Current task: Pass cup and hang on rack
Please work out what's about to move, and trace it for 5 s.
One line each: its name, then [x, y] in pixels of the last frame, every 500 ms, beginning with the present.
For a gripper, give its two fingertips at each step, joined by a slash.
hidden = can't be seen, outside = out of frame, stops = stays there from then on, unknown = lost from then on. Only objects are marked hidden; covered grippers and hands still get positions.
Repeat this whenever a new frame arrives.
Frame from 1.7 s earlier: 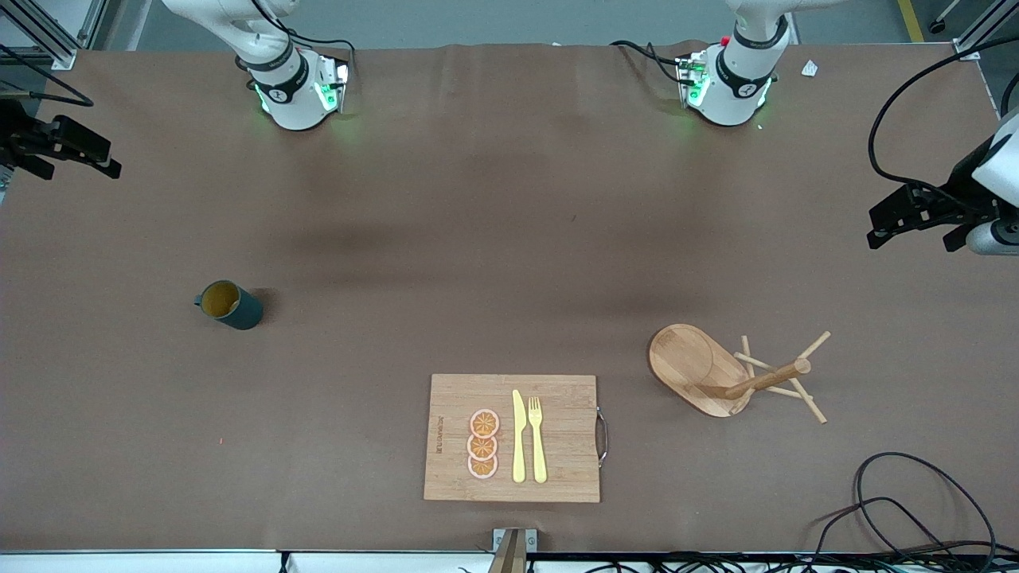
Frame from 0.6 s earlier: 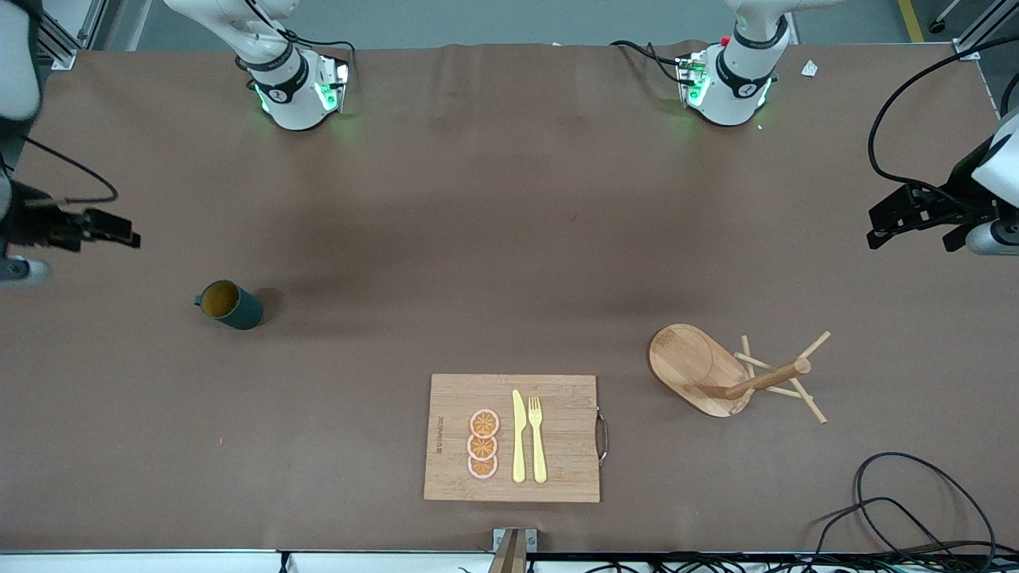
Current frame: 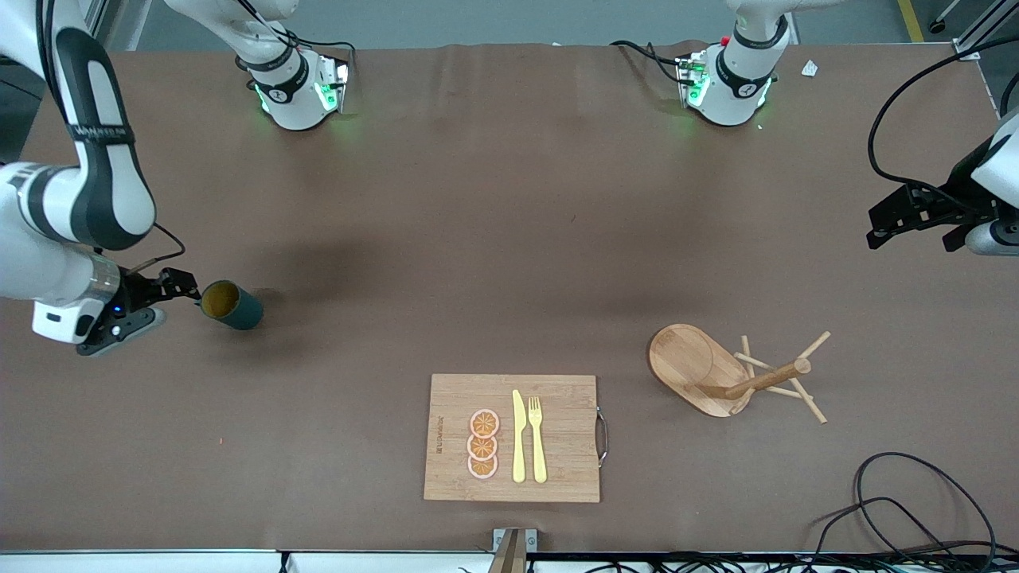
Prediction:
dark teal mug with yellow interior: [231, 304] [231, 304] [231, 304] [284, 294] [338, 284] [446, 251] [507, 251] [534, 256] stops
robot's left gripper: [872, 244]/[942, 246] [872, 244]/[942, 246] [872, 244]/[942, 246] [872, 244]/[942, 246] [872, 244]/[942, 246] [872, 244]/[942, 246] [872, 244]/[942, 246] [872, 244]/[942, 246] [871, 244]/[941, 246] [835, 238]/[903, 241] [728, 222]/[794, 214]
robot's right gripper: [150, 319]/[194, 295] [183, 319]/[219, 296] [204, 316]/[219, 304] [223, 314]/[224, 313] [313, 291]/[315, 291] [425, 252]/[427, 251] [492, 247]/[494, 247] [515, 251]/[517, 251] [522, 250]/[524, 250] [517, 254]/[532, 255] [505, 244]/[548, 245]

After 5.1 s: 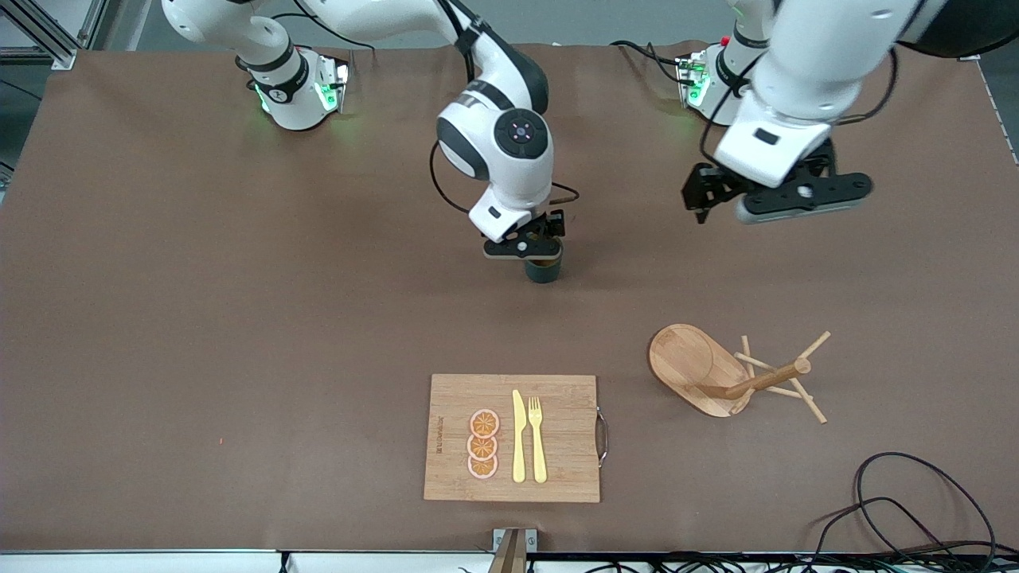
robot's left gripper: [702, 219]/[767, 208] [646, 207]/[708, 192] [574, 204]/[628, 181] [509, 215]/[552, 192] [507, 233]/[540, 208] [513, 250]/[544, 224] [518, 254]/[543, 233] [527, 249]/[538, 240] [529, 247]/[536, 242] [526, 250]/[533, 245] [518, 245]/[526, 239]
robot's right gripper: [500, 240]/[545, 240] [376, 268]/[428, 269] [204, 286]/[260, 286] [102, 267]/[162, 263] [43, 246]/[106, 244] [46, 237]/[108, 239] [56, 233]/[116, 236] [49, 214]/[111, 217] [41, 195]/[103, 199] [32, 169]/[96, 172] [23, 151]/[89, 154]

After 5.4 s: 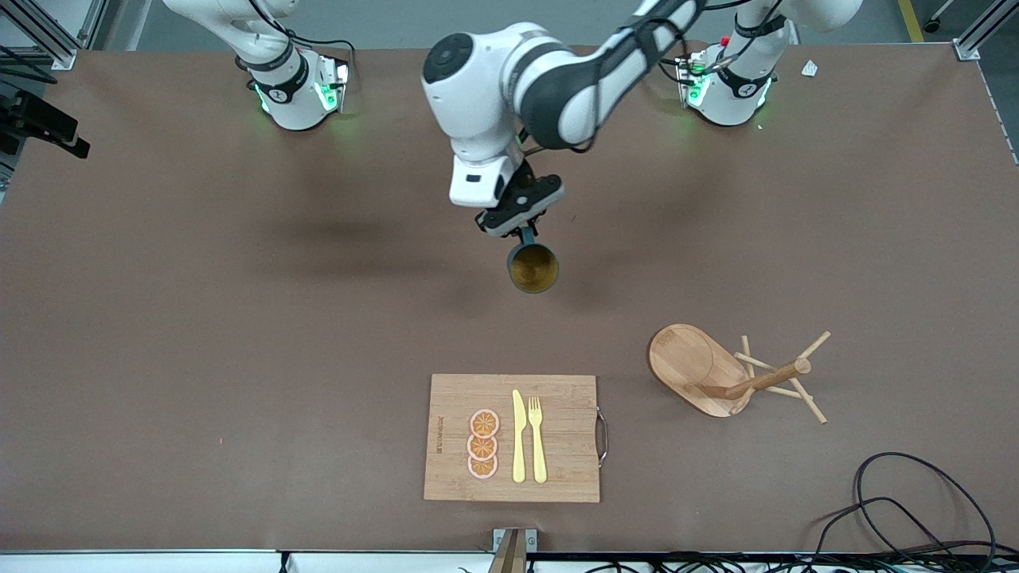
dark teal mug with yellow interior: [533, 266] [562, 271] [596, 274] [657, 285] [686, 302] [706, 315] [716, 322] [728, 327] [737, 332] [746, 340] [748, 345]
robot's left gripper: [523, 239]/[532, 234] [558, 241]/[568, 235] [586, 245]/[595, 239] [678, 258]/[684, 252] [706, 278]/[710, 272] [723, 293]/[727, 287] [732, 299]/[735, 293] [747, 303]/[750, 297] [757, 309]/[759, 303] [764, 318]/[764, 311] [767, 322]/[766, 316]

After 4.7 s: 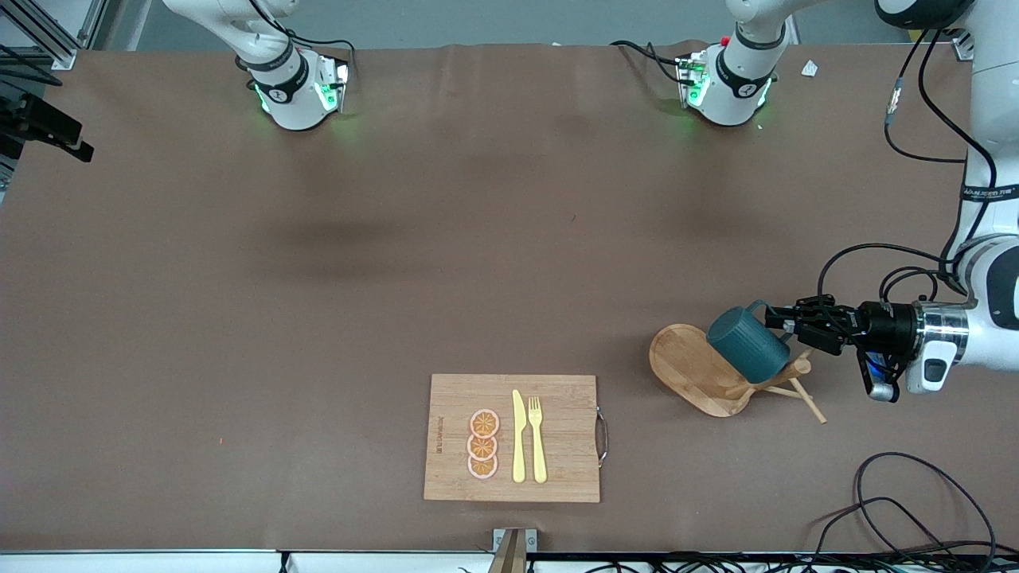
dark teal mug with yellow interior: [748, 342] [748, 346] [739, 355] stops
robot's left gripper: [767, 320]/[766, 314] [768, 324]/[767, 315] [776, 333]/[772, 309] [804, 330]/[801, 297] [833, 304]/[837, 273] [815, 264]/[851, 244] [802, 241]/[859, 230] [804, 216]/[867, 211] [812, 235]/[877, 229] [824, 242]/[889, 235] [847, 244]/[914, 236]

